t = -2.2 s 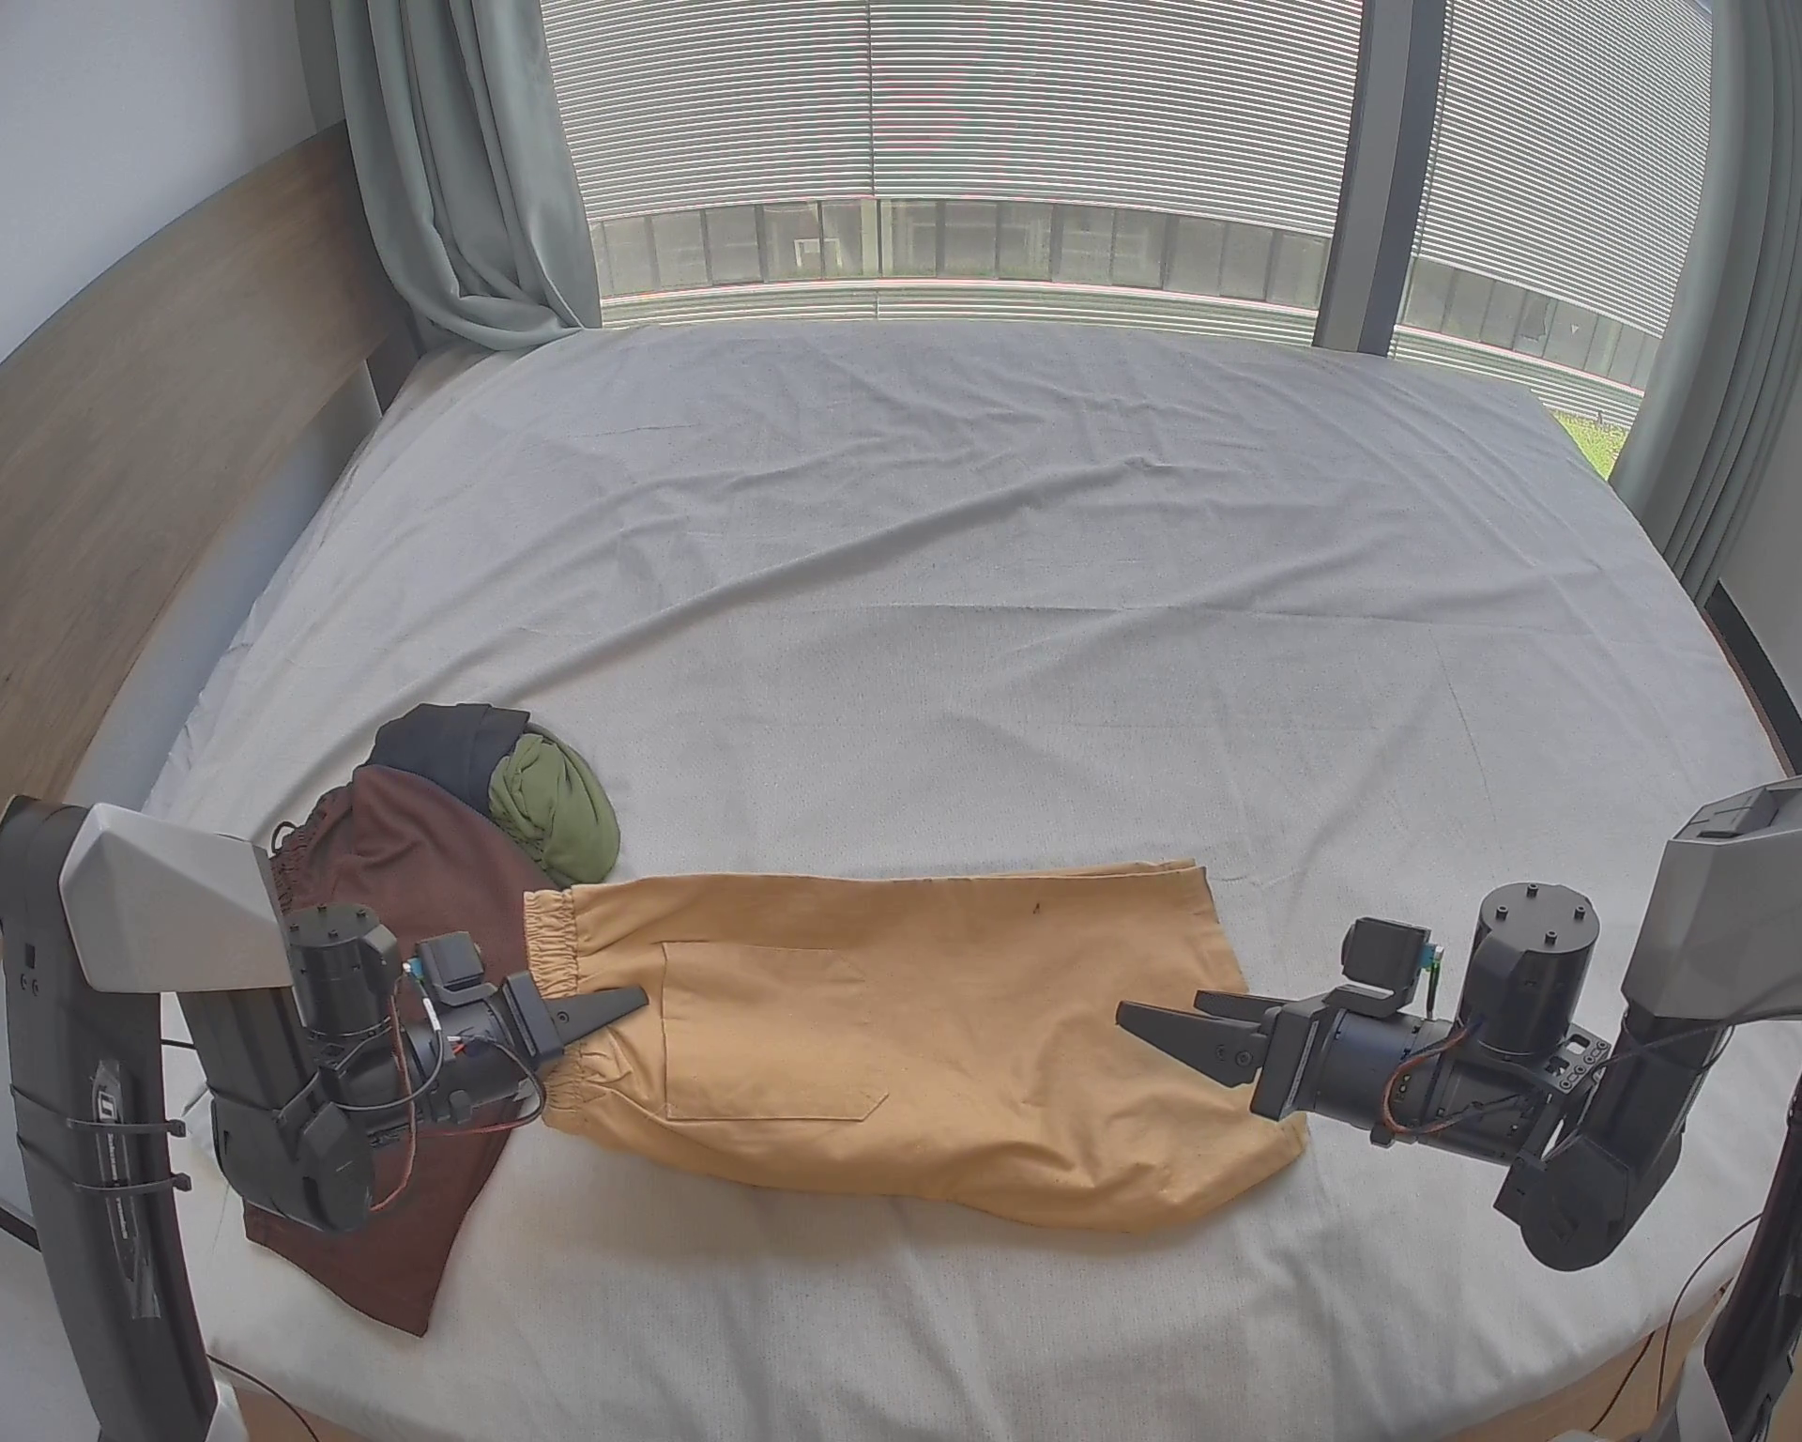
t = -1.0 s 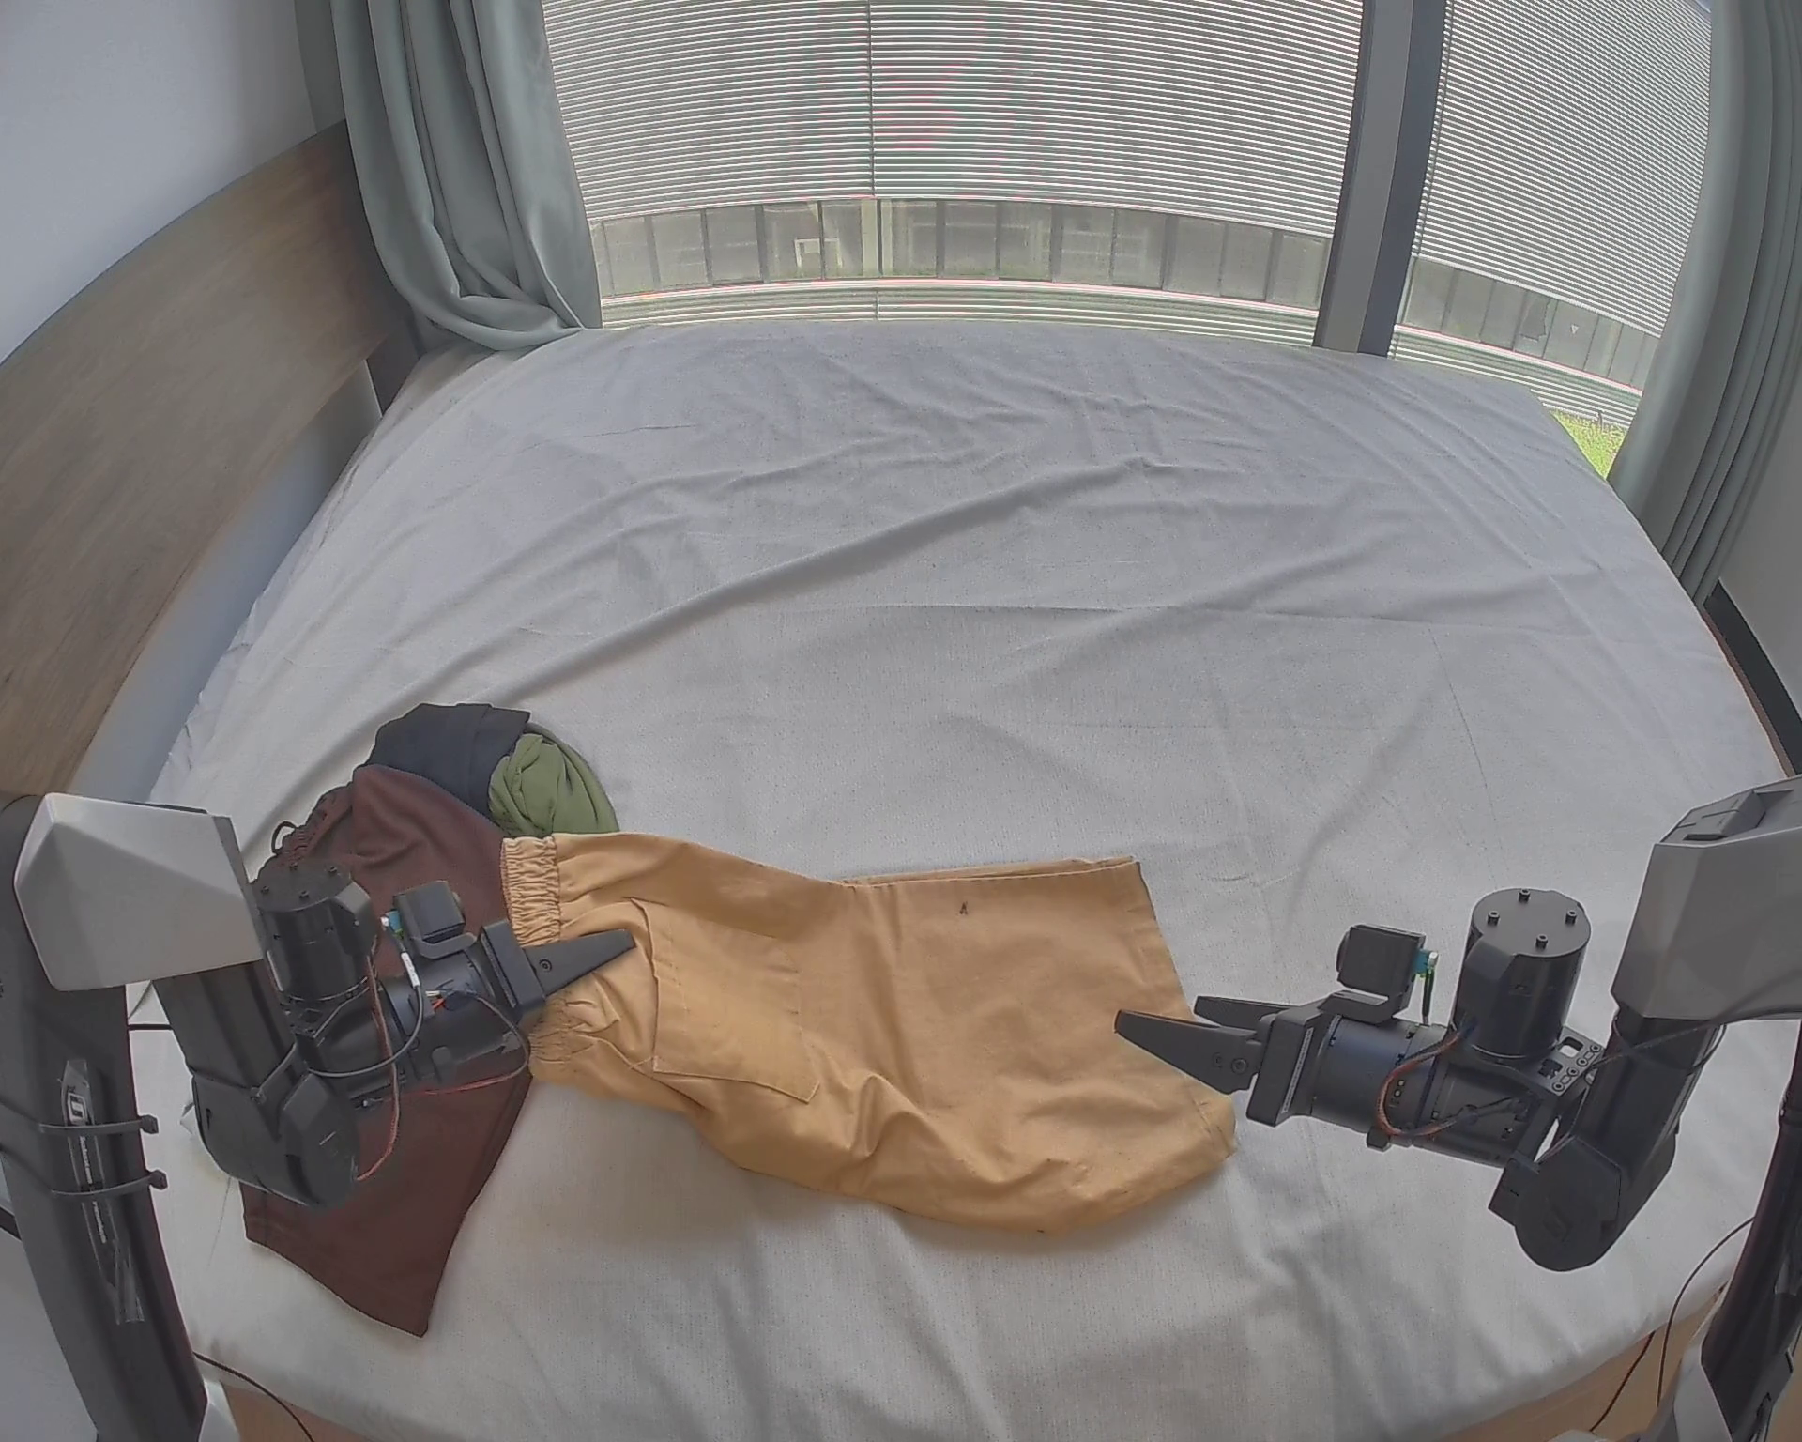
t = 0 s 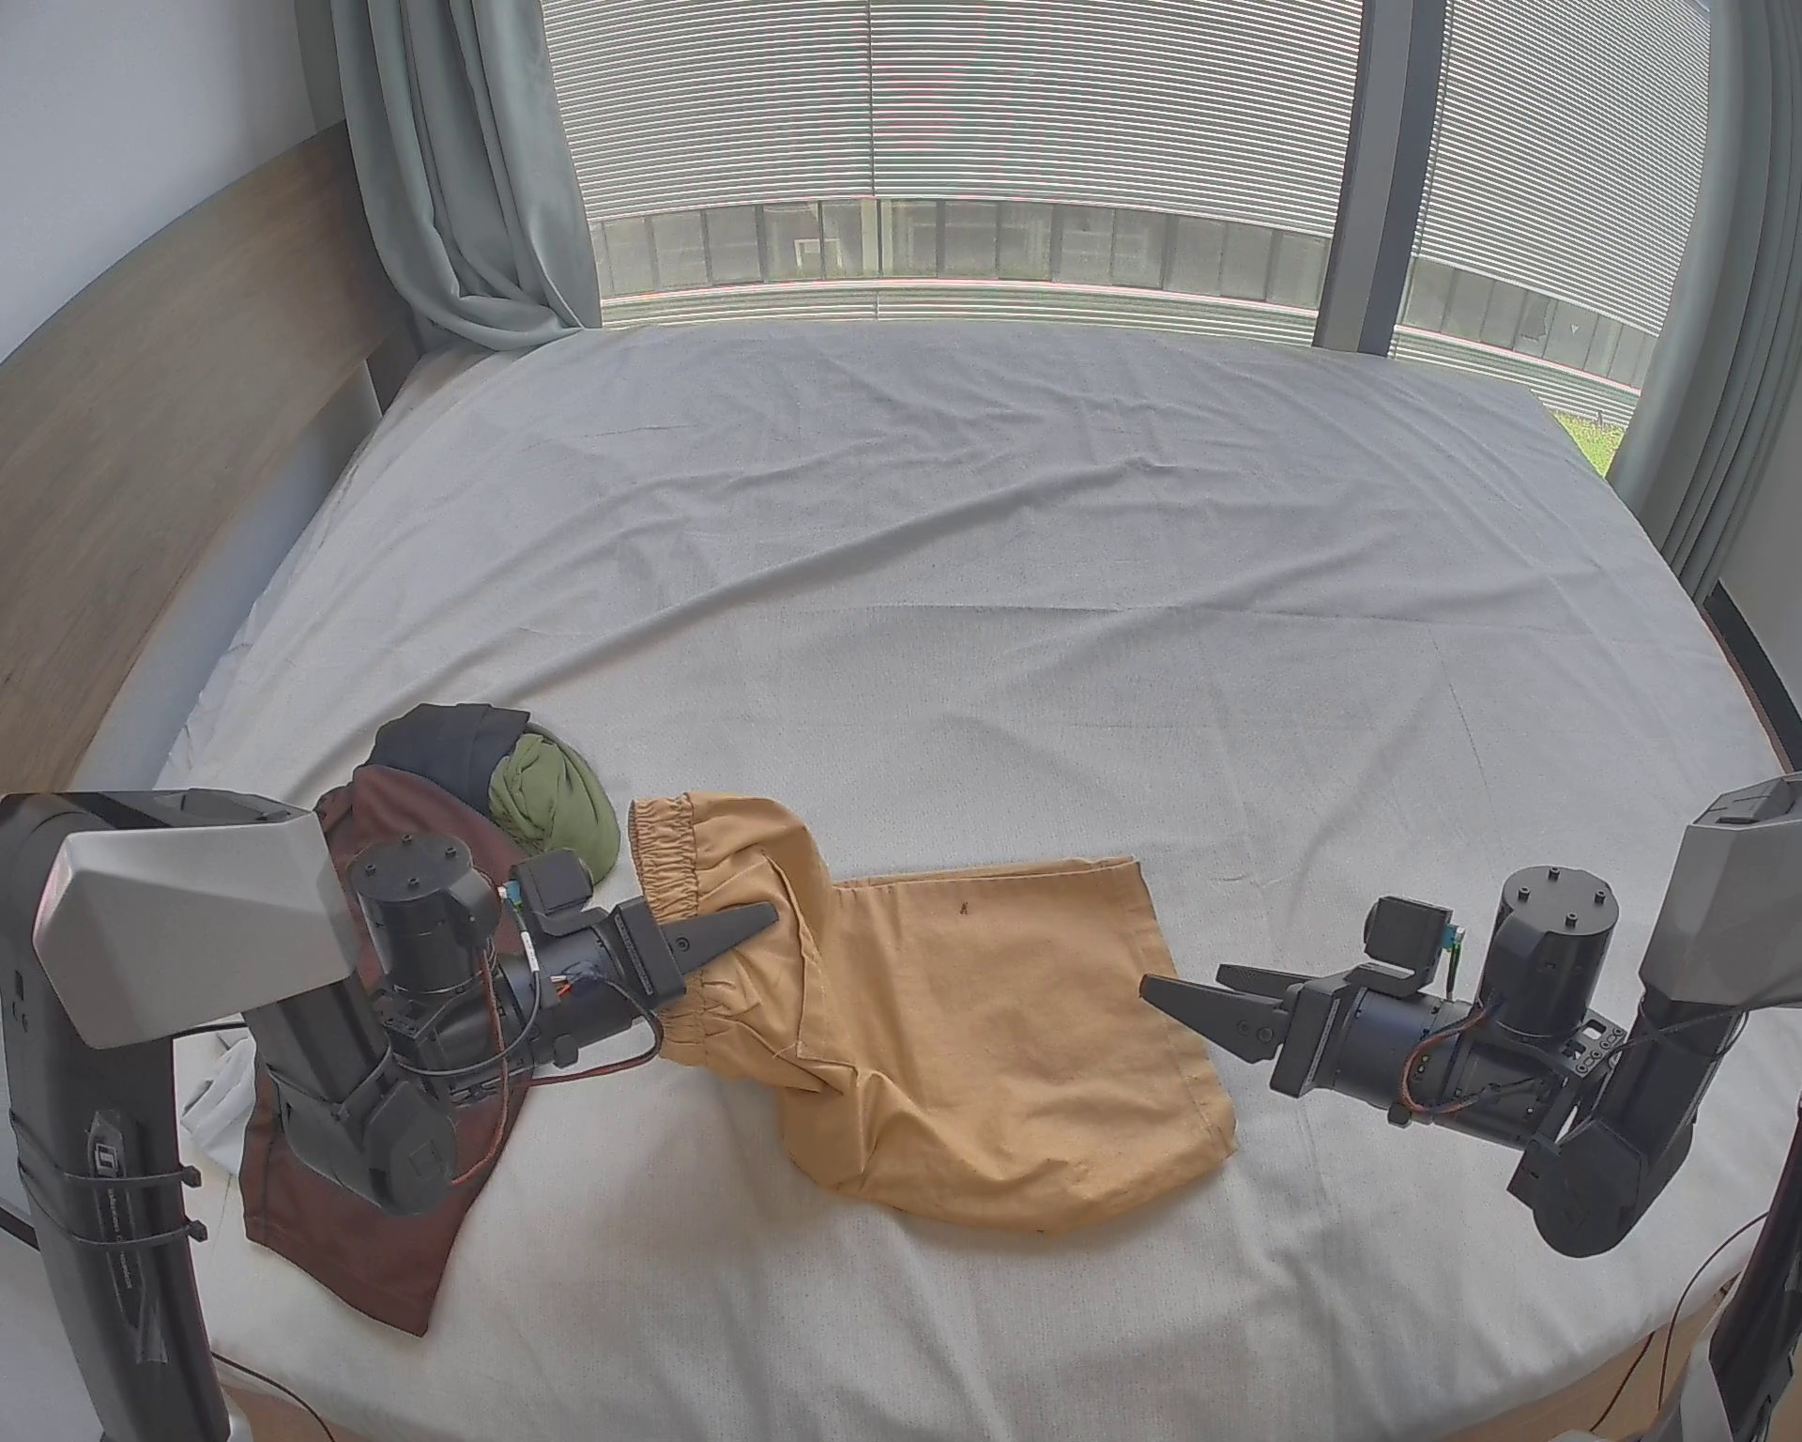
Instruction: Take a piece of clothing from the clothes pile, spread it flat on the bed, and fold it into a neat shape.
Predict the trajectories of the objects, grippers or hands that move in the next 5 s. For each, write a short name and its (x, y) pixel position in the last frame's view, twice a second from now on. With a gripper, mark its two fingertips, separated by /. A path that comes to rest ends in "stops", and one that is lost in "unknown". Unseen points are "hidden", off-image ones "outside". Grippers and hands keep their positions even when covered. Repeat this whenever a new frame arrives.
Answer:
tan shorts: (943, 1022) (965, 1020) (986, 1019) (1009, 1023) (1026, 1032) (1039, 1041) stops
robot's left gripper: (768, 916)/(775, 911) (832, 920)/(840, 915) (908, 919)/(916, 914) (984, 930)/(993, 925) (1041, 980)/(1050, 976) (1015, 986)/(1079, 959) (932, 958)/(1000, 927) (784, 959)/(850, 928) (626, 951)/(683, 937) (585, 945)/(660, 982) (567, 966)/(648, 1031)
robot's right gripper: (1150, 976)/(1226, 964) (1165, 959)/(1239, 950) (1197, 925)/(1268, 923) (1222, 898)/(1290, 902) (1229, 888)/(1296, 893) (1231, 888)/(1298, 893) (1226, 898)/(1293, 902) (1204, 924)/(1274, 923) (1186, 951)/(1257, 945) (1188, 985)/(1260, 978) (1189, 1076)/(1268, 1056)

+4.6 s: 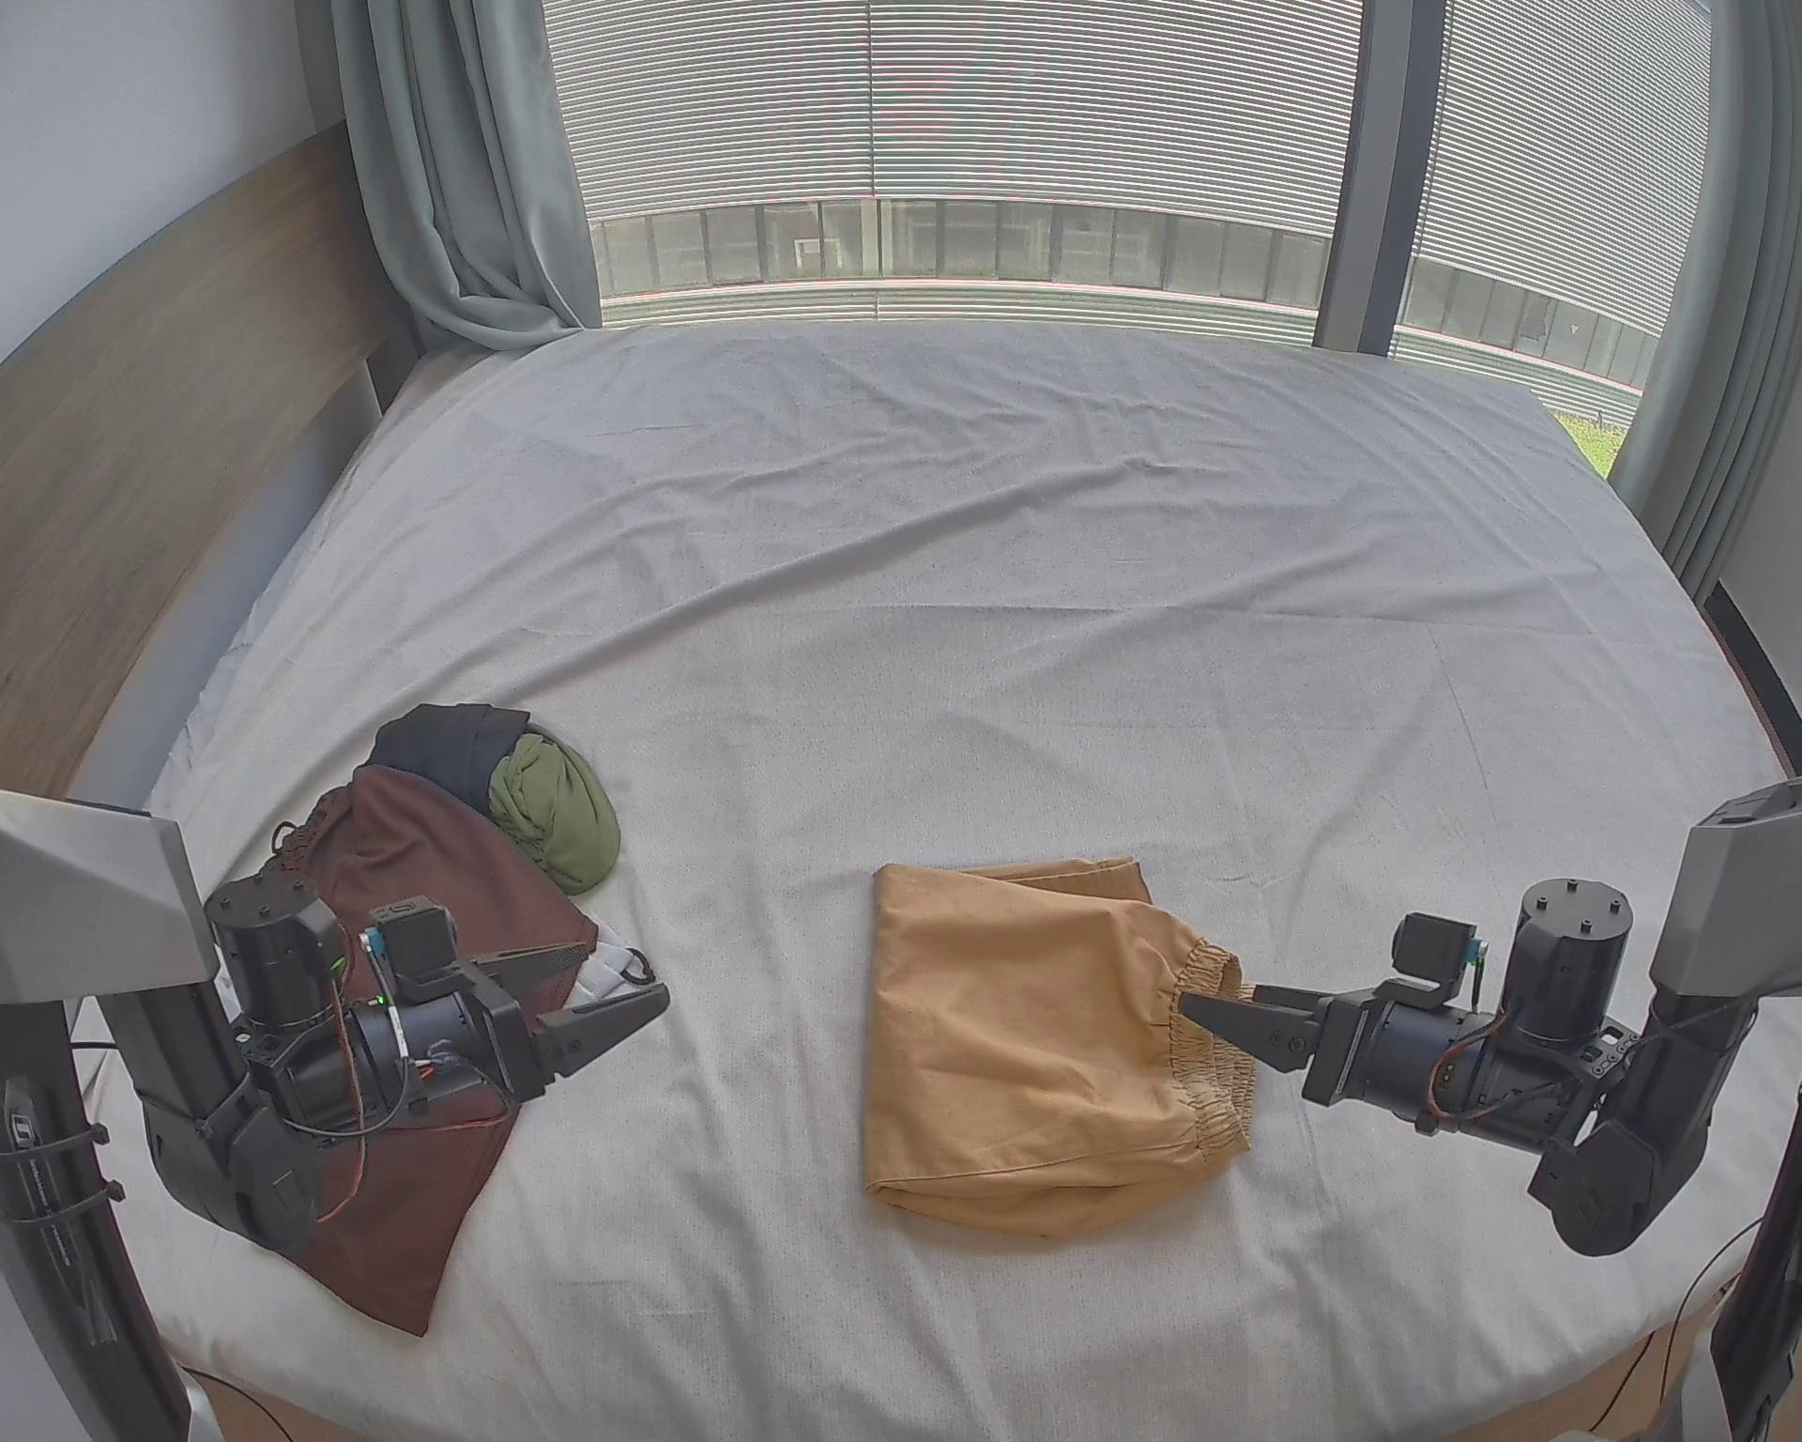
tan shorts: (1050, 1048) (1050, 1048) (1050, 1048) (1050, 1048) (1050, 1048) (1050, 1048) (1048, 1048) (1048, 1044) (1046, 1039) (1040, 1023) (1033, 1005)
robot's left gripper: (581, 950)/(659, 999) (567, 967)/(648, 1034) (570, 977)/(652, 1049) stops
robot's right gripper: (1188, 1001)/(1261, 993) (1192, 1088)/(1271, 1069) (1201, 1131)/(1281, 1112) (1187, 1136)/(1268, 1120) (1163, 1124)/(1242, 1116) (1130, 1116)/(1211, 1116) (1098, 1109)/(1177, 1114) (1128, 1119)/(1143, 1120) (1127, 1119)/(1144, 1120) (1119, 1062)/(1135, 1062) (1107, 1004)/(1121, 1003)

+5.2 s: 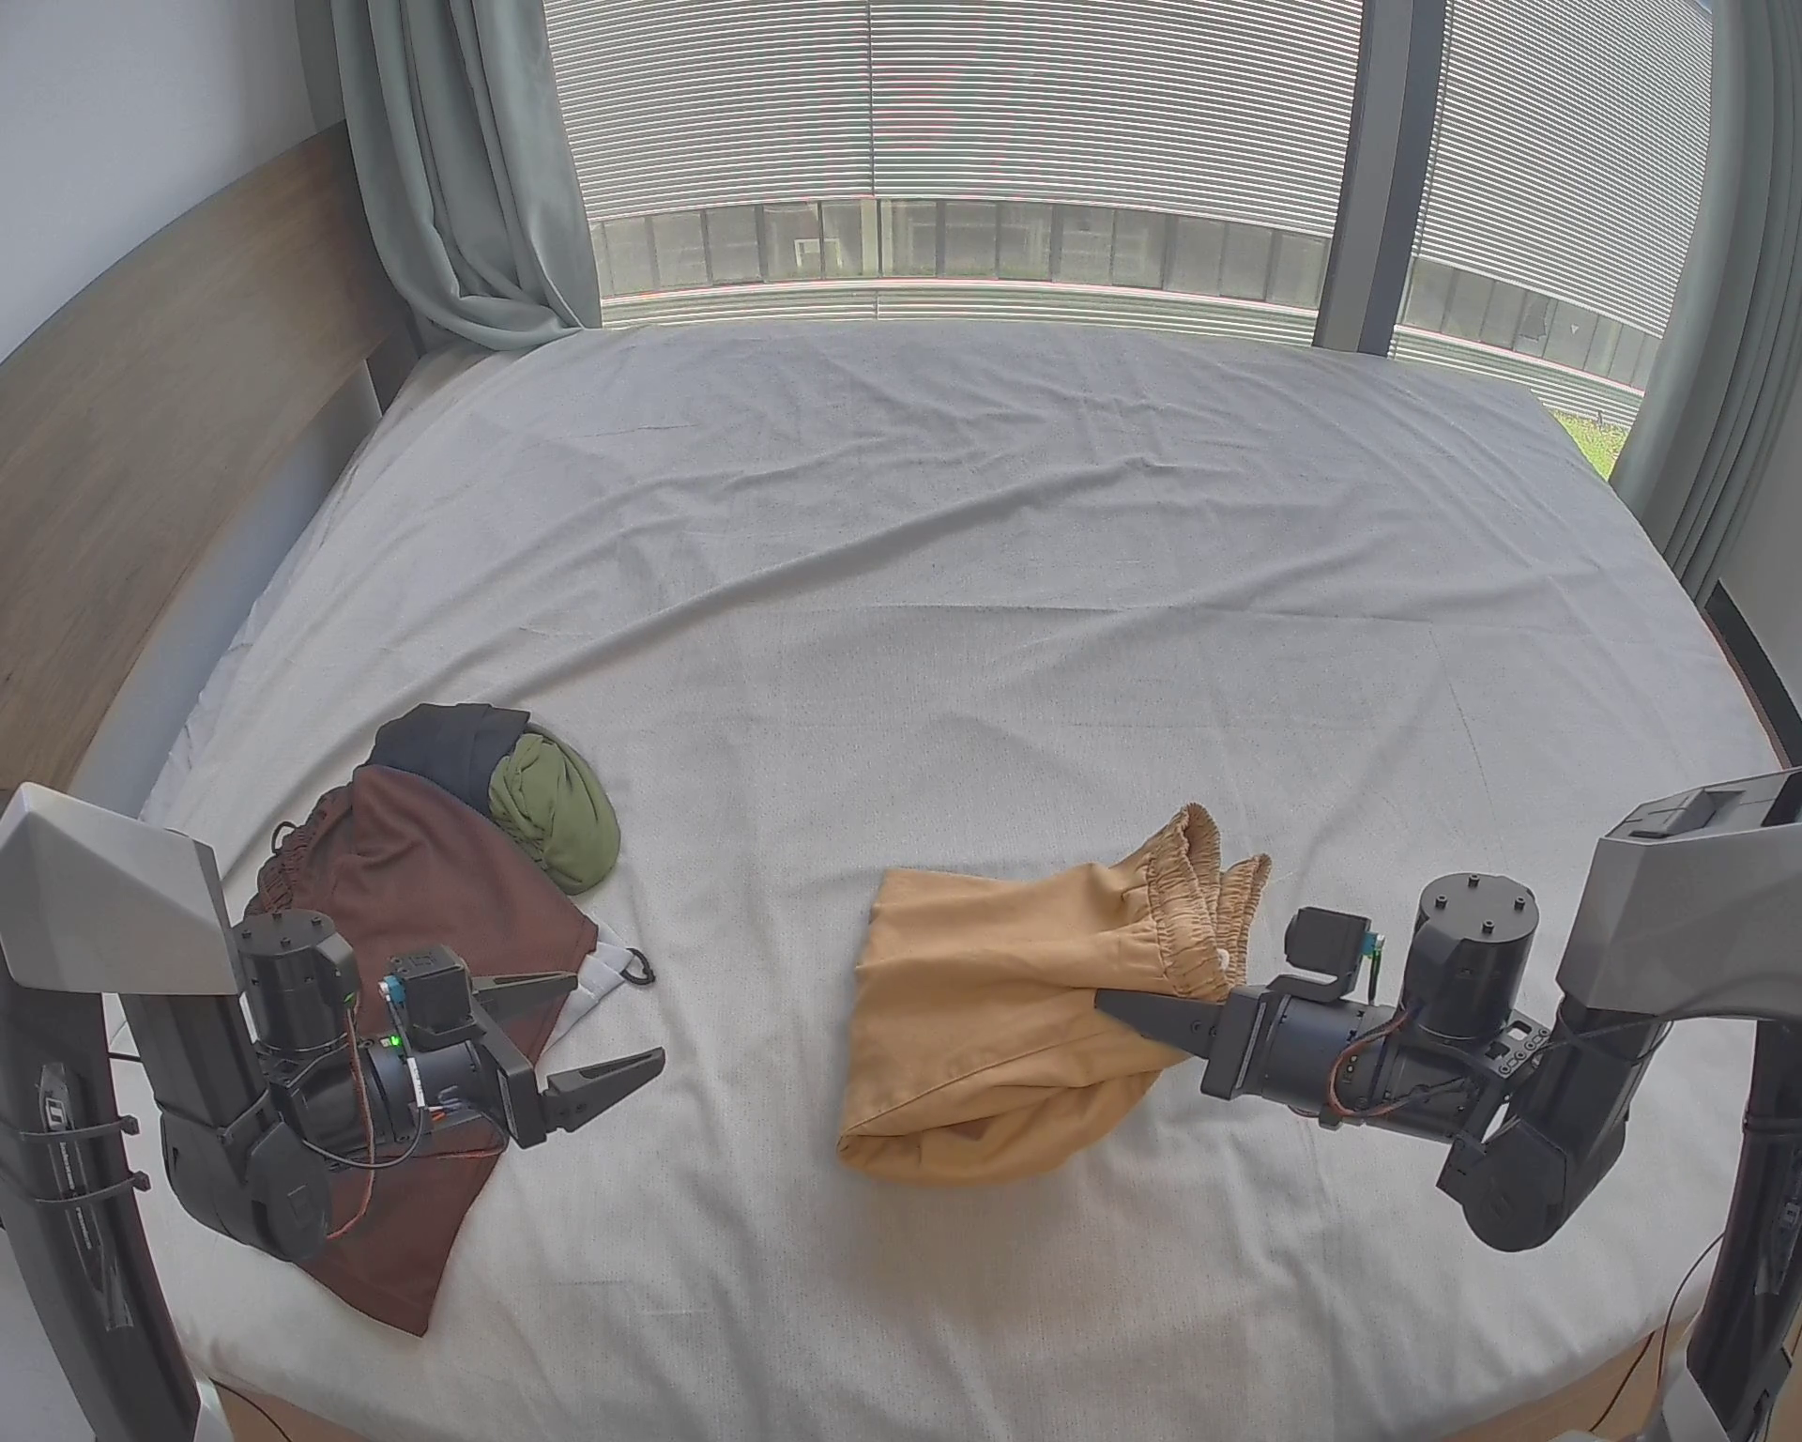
tan shorts: (1031, 1000) (1002, 921) (974, 842) (952, 754) (935, 727) (932, 745) (932, 786) (941, 817) (951, 846) (958, 859) (960, 859)
robot's right gripper: (1103, 982)/(1117, 981) (1070, 863)/(1082, 864) (1044, 760)/(1057, 764) (1012, 670)/(1025, 677) (982, 657)/(995, 664) (986, 592)/(999, 600) (987, 746)/(1001, 752) (1019, 878)/(1032, 881) (1020, 910)/(1033, 913) (1004, 933)/(1067, 947) (1013, 1046)/(1084, 1045)

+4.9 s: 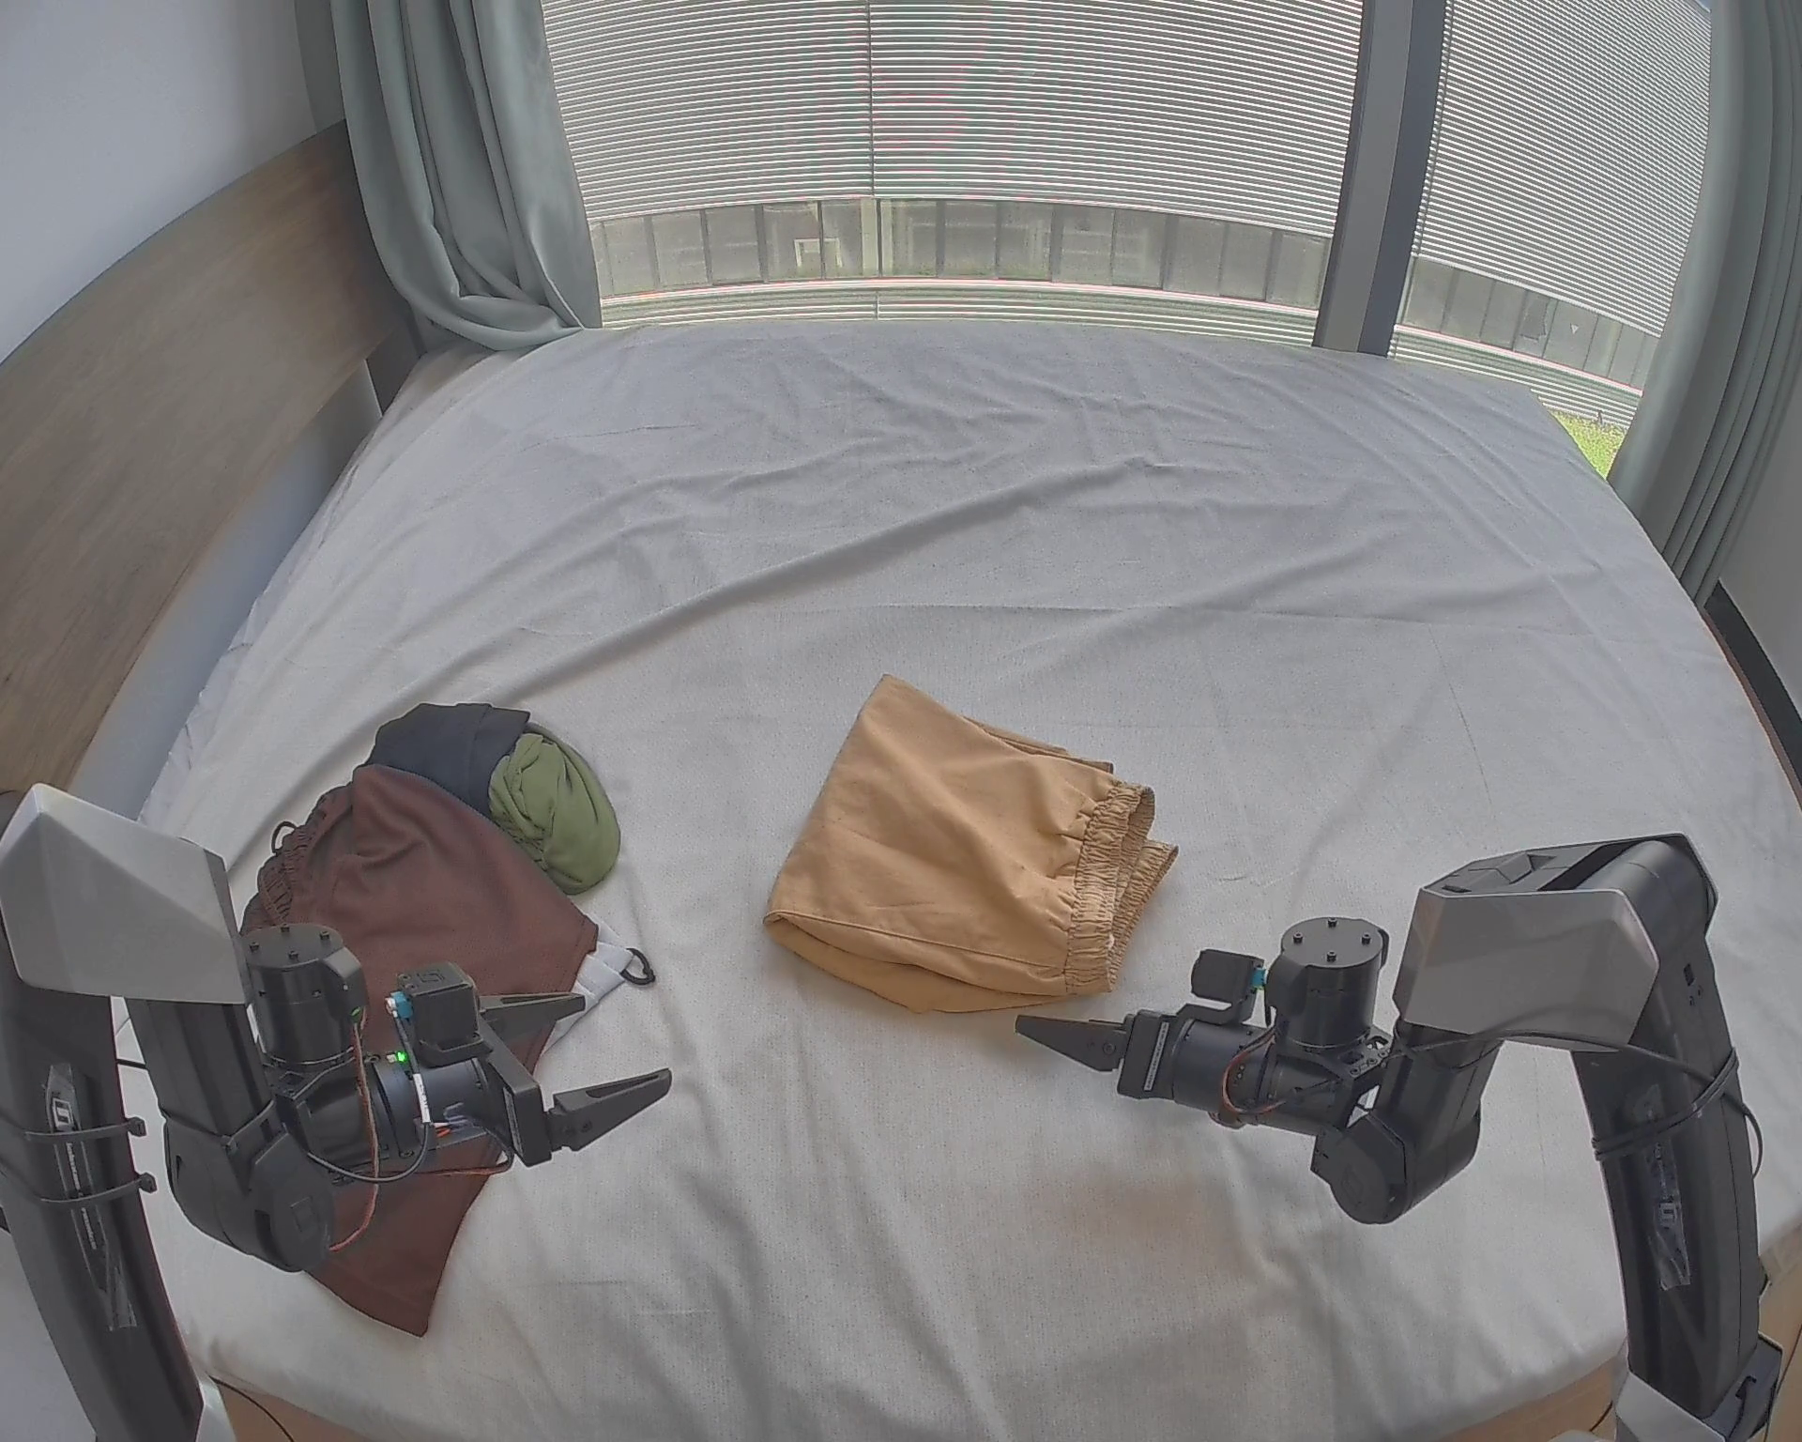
robot's left gripper: (582, 999)/(664, 1075) (582, 997)/(663, 1072) (582, 996)/(664, 1072) (581, 995)/(663, 1070) (581, 999)/(662, 1074) (584, 990)/(663, 1074) (600, 974)/(670, 1122) (561, 988)/(629, 1242) (432, 1082)/(513, 1365) (287, 1289)/outside (165, 1223)/(302, 1426)
robot's right gripper: (1022, 1023)/(1092, 1027) (969, 1049)/(1041, 1039) (957, 829)/(1024, 842) (993, 828)/(1055, 847) (1021, 892)/(1084, 905) (1046, 847)/(1112, 858) (1216, 869)/(1294, 833) (1473, 884)/(1552, 814) (1666, 863)/(1731, 784) (1701, 1156)/(1773, 1035) (1728, 1167)/outside

